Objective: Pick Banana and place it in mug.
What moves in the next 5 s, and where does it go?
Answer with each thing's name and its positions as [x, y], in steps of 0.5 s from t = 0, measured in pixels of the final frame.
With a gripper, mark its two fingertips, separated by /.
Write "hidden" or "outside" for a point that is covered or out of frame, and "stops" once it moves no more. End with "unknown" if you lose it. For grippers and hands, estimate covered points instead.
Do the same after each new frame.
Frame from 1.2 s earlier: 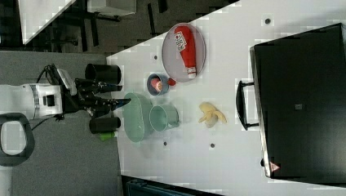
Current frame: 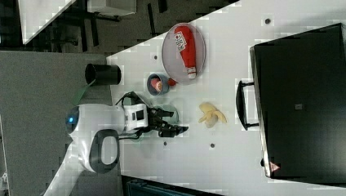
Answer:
yellow plush banana: [212, 115] [212, 115] [211, 114] [207, 111] [192, 109] [155, 110] [98, 122] [125, 120] [151, 118] [158, 118] [160, 119]
black robot gripper: [188, 128]/[174, 114] [205, 118]/[191, 109] [216, 116]/[204, 110] [215, 115]/[207, 111] [199, 112]/[193, 109] [162, 114]/[154, 110] [104, 126]/[99, 122] [128, 127]/[122, 120] [152, 128]/[144, 118] [149, 131]/[141, 115] [141, 133]/[132, 113]

